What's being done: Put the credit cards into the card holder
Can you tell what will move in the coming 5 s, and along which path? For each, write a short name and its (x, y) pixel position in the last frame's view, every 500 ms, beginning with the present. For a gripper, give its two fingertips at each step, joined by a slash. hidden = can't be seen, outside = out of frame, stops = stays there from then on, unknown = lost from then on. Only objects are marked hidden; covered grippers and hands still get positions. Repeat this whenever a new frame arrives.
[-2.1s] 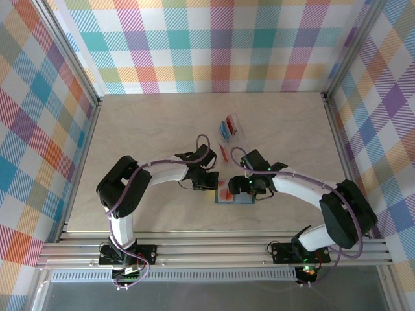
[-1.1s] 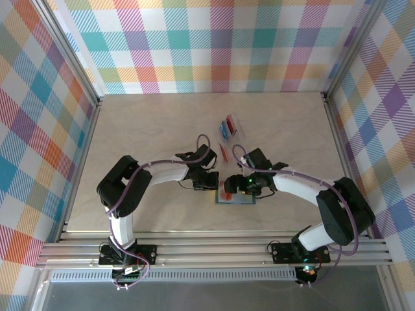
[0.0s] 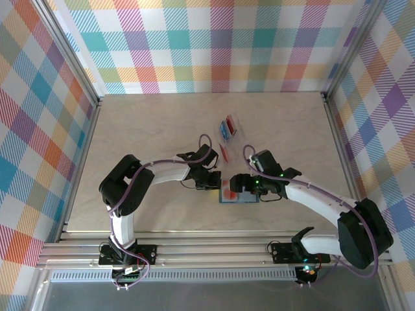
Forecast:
robot's left gripper: (218, 189)/(219, 189) (218, 189)/(219, 189) (218, 189)/(219, 189) (218, 189)/(219, 189) (219, 189)/(219, 189) (218, 189)/(219, 189) (216, 188)/(218, 187) (203, 187)/(206, 186) (199, 187)/(202, 186) stops
robot's right gripper: (232, 186)/(248, 188) (237, 188)/(255, 189) (235, 181)/(254, 182) (231, 179)/(249, 181) (228, 179)/(245, 181) (222, 181)/(236, 184) (214, 188)/(228, 190) (217, 180)/(234, 180) (219, 156)/(228, 156) (219, 154)/(226, 151) (222, 154)/(225, 153)

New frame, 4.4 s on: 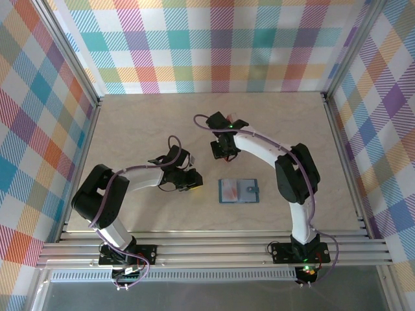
red and white credit card: (224, 153) hidden hidden hidden (238, 185) (238, 185) (238, 186) (236, 186) (234, 186) (232, 187) (229, 188)
robot's left gripper: (198, 185)/(201, 184) (198, 184)/(201, 183) (197, 185)/(200, 183) (200, 187)/(206, 185) (214, 193)/(220, 193) stops
robot's right gripper: (219, 154)/(227, 152) (220, 154)/(225, 152) (223, 150)/(223, 150) (233, 149)/(234, 149) (239, 180)/(240, 180) (239, 185)/(239, 185) (239, 186)/(240, 186) (238, 186)/(238, 186) (237, 186)/(237, 186) (232, 190)/(232, 190) (227, 190)/(227, 190)

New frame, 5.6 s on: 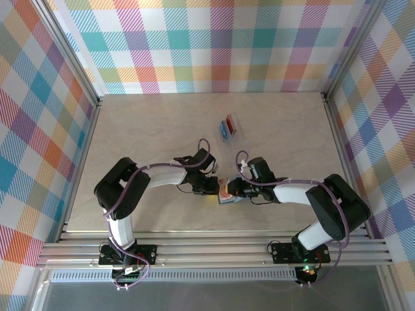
blue card holder wallet: (237, 189) (238, 192) (240, 195) (241, 197) (242, 197) (242, 197) (244, 197) stops
red and white credit card: (226, 189) (228, 192) (230, 194) (232, 196) (234, 197) (235, 197) stops
robot's right gripper: (226, 190)/(226, 190) (227, 191)/(229, 192) (226, 196)/(233, 197) (229, 198)/(237, 199) (228, 199)/(238, 199) (229, 201)/(240, 199) (232, 203)/(243, 198) (231, 202)/(244, 197) (232, 196)/(245, 192) (247, 194)/(263, 190) (250, 193)/(262, 192)

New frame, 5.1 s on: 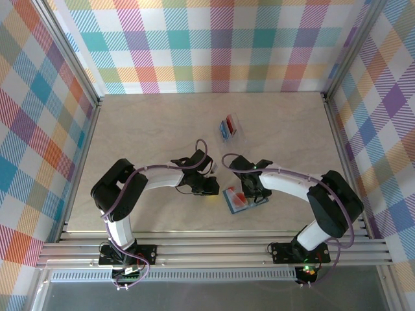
blue card holder wallet: (246, 196) (246, 196) (246, 195) (242, 195) (232, 199) (222, 203) (234, 194) (239, 190) stops
red and white credit card: (237, 198) (237, 198) (237, 198) (235, 198) (227, 203) (219, 207) (230, 197) (237, 191) hidden hidden hidden
robot's left gripper: (215, 193)/(217, 193) (214, 193)/(217, 193) (214, 193)/(217, 193) (215, 193)/(217, 193) (215, 194)/(218, 194) (214, 193)/(216, 193) (211, 186)/(214, 186) (227, 193)/(227, 193) (224, 193)/(224, 193) (203, 186)/(205, 186) (221, 172)/(224, 171)
robot's right gripper: (252, 192)/(262, 191) (253, 190)/(265, 189) (257, 189)/(265, 189) (263, 185)/(264, 185) (240, 190)/(241, 190) (232, 190)/(233, 190) (251, 181)/(251, 181) (248, 180)/(248, 180) (227, 190)/(232, 191) (213, 190)/(222, 191) (237, 176)/(243, 178)

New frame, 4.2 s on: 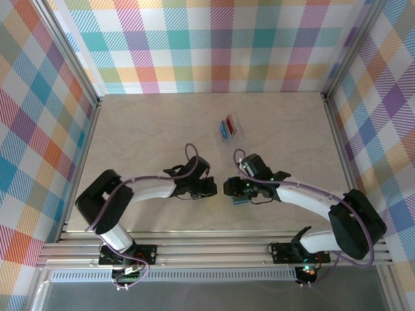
blue card holder wallet: (240, 191) (240, 191) (240, 191) (240, 191) (237, 191) (252, 172) (238, 193) stops
robot's left gripper: (215, 192)/(215, 192) (199, 182)/(203, 181) (234, 177)/(237, 177) (231, 188)/(234, 188) (229, 190)/(231, 190) (202, 181)/(216, 179) (184, 181)/(198, 177) (190, 182)/(206, 179) (214, 187)/(230, 188) stops
robot's right gripper: (224, 190)/(232, 191) (215, 186)/(224, 187) (244, 184)/(252, 187) (244, 190)/(254, 195) (239, 192)/(242, 195) (253, 177)/(255, 177) (241, 193)/(247, 191) (227, 183)/(240, 179) (244, 190)/(253, 187) (248, 188)/(251, 187) (250, 186)/(250, 186)

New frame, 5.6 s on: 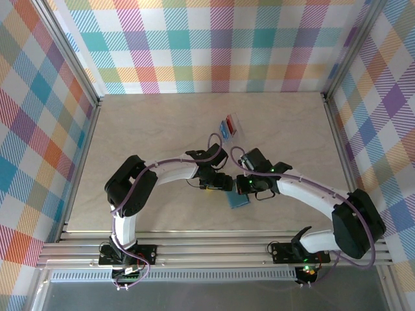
robot's right gripper: (239, 187)/(239, 187) (234, 190)/(234, 190) (233, 192)/(233, 192) (236, 189)/(239, 188) (233, 190)/(241, 188) (236, 189)/(241, 188) (239, 186)/(239, 186) (234, 188)/(234, 188) (232, 190)/(232, 190) stops

